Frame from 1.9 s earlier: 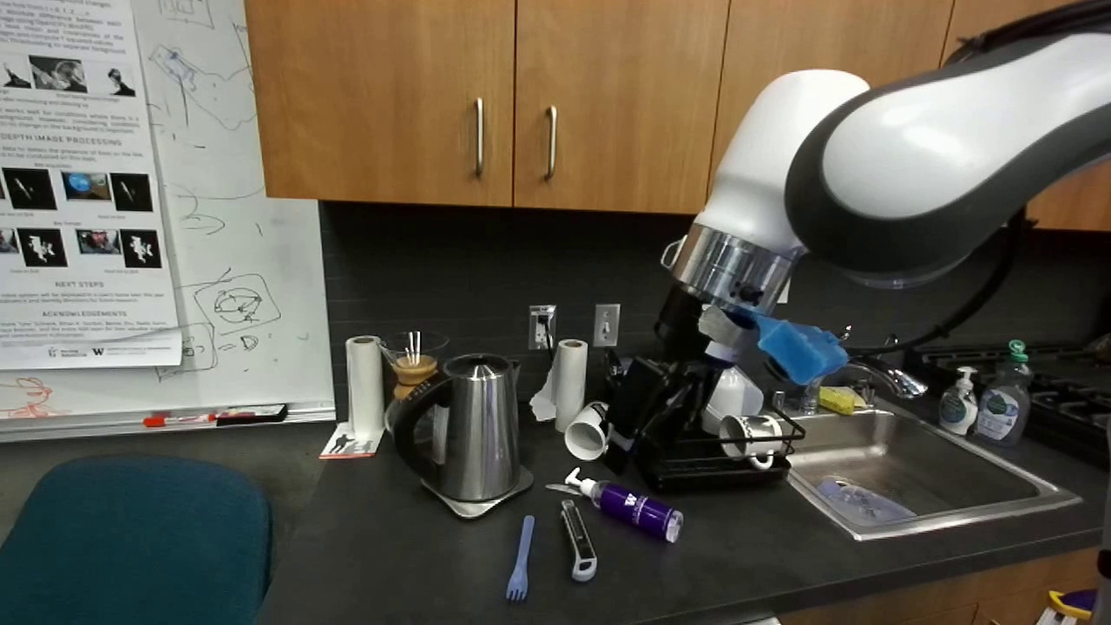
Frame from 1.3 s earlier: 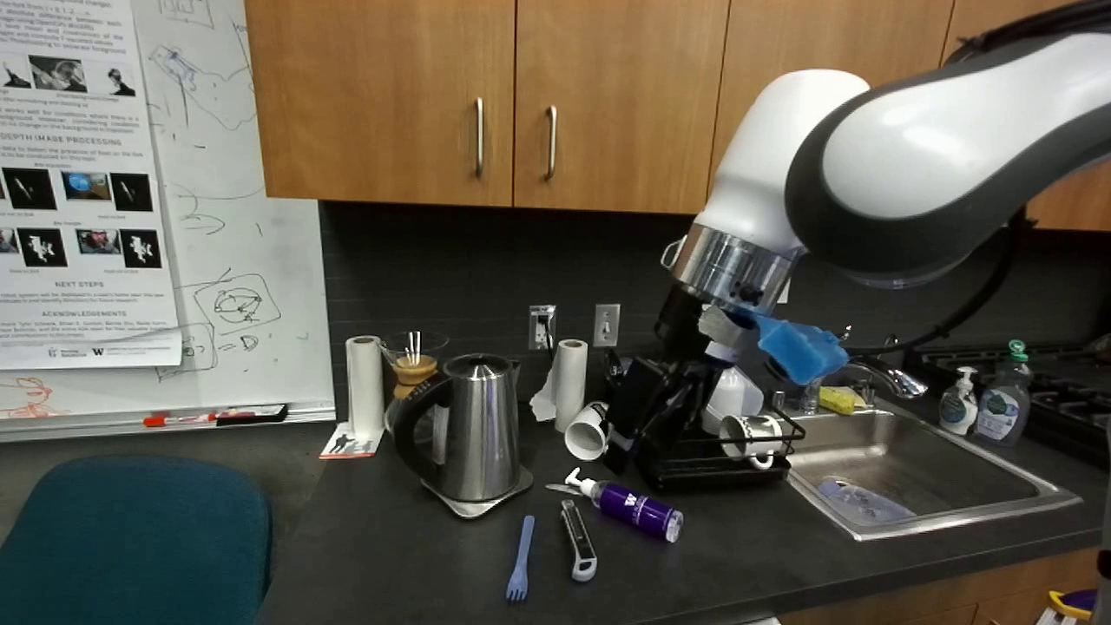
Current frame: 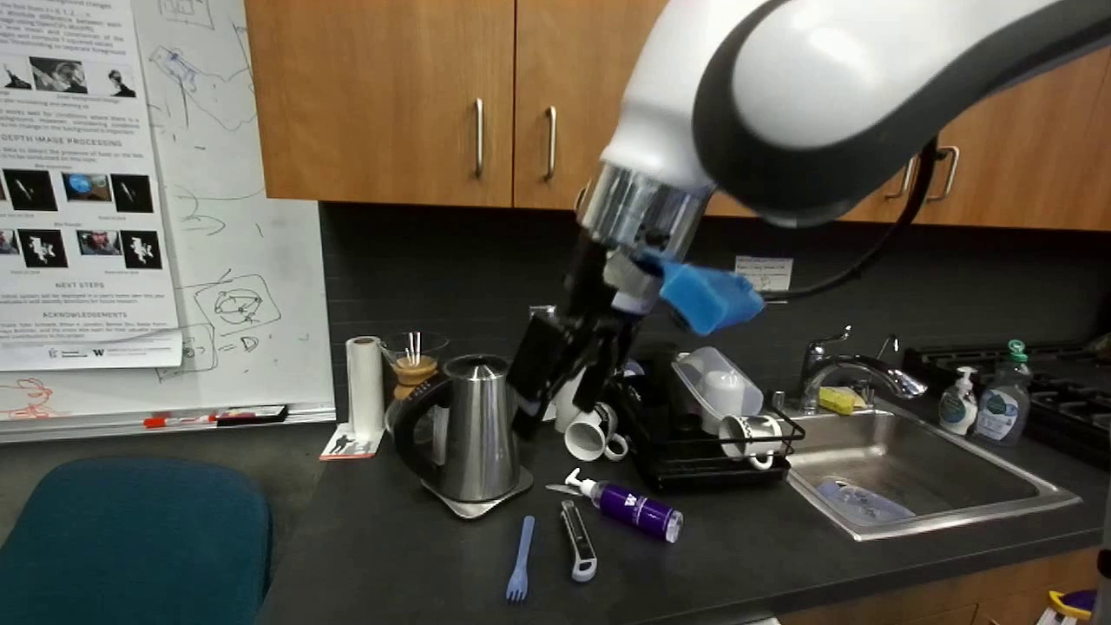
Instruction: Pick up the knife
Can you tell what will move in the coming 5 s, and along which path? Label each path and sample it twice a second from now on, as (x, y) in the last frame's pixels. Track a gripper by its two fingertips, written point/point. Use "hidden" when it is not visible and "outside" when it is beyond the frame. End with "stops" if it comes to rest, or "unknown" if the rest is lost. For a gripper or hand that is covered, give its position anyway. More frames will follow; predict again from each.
black robot gripper: (523, 436)/(583, 410) (470, 606)/(550, 572) (419, 623)/(512, 617) (421, 623)/(515, 607) (458, 623)/(545, 604) (469, 623)/(559, 612) (480, 623)/(572, 620) (495, 623)/(579, 622) (518, 616)/(573, 613) (540, 609)/(567, 605) (551, 601)/(564, 595)

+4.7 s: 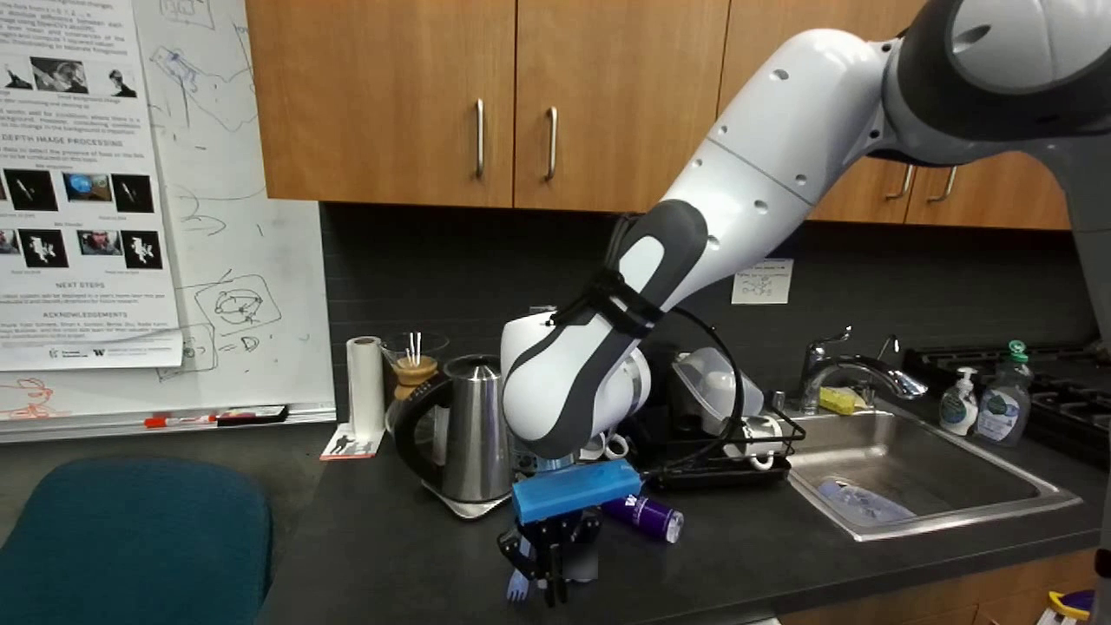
gray and black utility knife: (578, 540) (578, 540) (578, 540) (578, 540) (581, 538) (583, 538) (583, 537) (584, 536) (602, 523) (620, 512) (623, 511)
black robot gripper: (550, 606)/(564, 601) (551, 596)/(565, 591) (551, 587)/(565, 581) (554, 579)/(567, 572) (568, 571)/(580, 564) (555, 570)/(588, 556) (561, 568)/(587, 557) (575, 562)/(589, 554) (599, 543)/(611, 536) (617, 527)/(629, 520) (618, 525)/(631, 518)

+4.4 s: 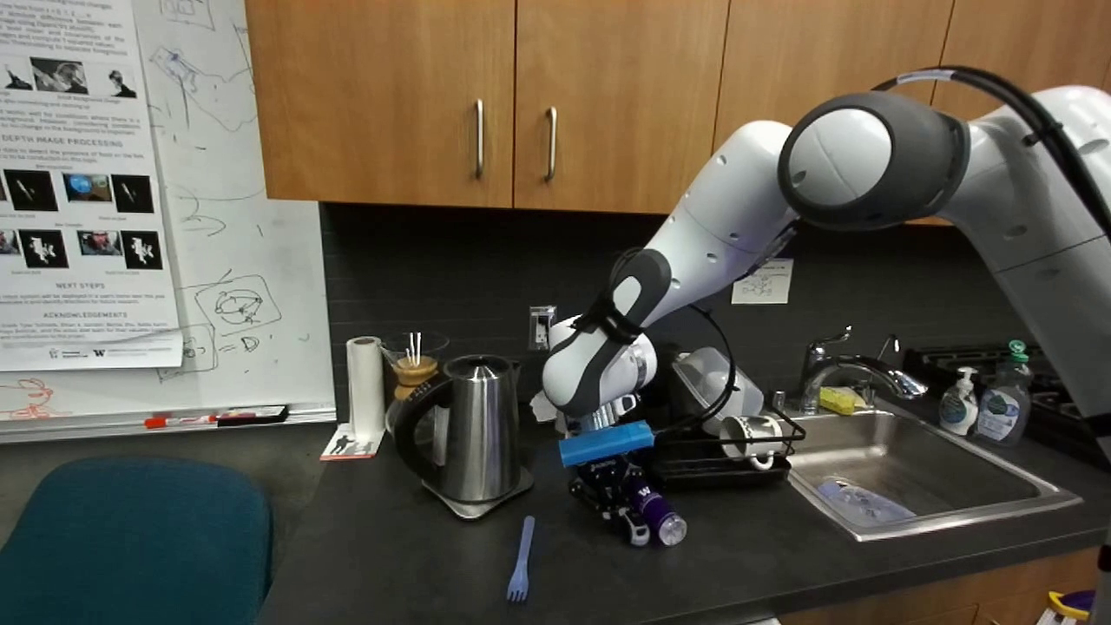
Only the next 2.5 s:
black robot gripper: (616, 528)/(628, 521) (618, 525)/(630, 519) (619, 523)/(632, 517) (629, 521)/(642, 516) (655, 523)/(666, 517) (682, 524)/(691, 517)

